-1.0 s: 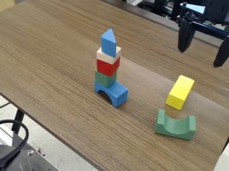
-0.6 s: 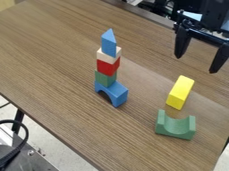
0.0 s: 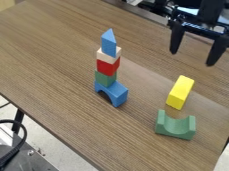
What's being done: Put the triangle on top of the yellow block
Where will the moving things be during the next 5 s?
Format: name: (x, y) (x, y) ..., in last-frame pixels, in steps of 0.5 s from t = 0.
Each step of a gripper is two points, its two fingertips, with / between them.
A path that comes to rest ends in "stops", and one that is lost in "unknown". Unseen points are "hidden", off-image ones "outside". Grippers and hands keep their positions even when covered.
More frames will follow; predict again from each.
blue triangular block: (109, 43) (109, 43) (109, 43) (109, 43) (110, 42) (110, 42) (111, 41) (112, 41) (119, 40) (136, 37) (153, 34)
black robot gripper: (173, 54)/(208, 66) (168, 28)/(209, 35) (148, 40)/(188, 42) (129, 53)/(167, 48) (121, 70)/(153, 64) (120, 70)/(153, 65) (112, 63)/(145, 57) (99, 51)/(133, 42) (103, 50)/(135, 42) (122, 47)/(149, 43) (141, 45)/(163, 44)

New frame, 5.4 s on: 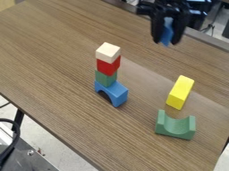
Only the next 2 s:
blue triangular block: (167, 32) (171, 50) (176, 67) (180, 80) (185, 89)
black robot gripper: (157, 43)/(174, 44) (161, 59)/(177, 62) (165, 76)/(181, 79) (169, 88)/(186, 91) (172, 96)/(192, 101)

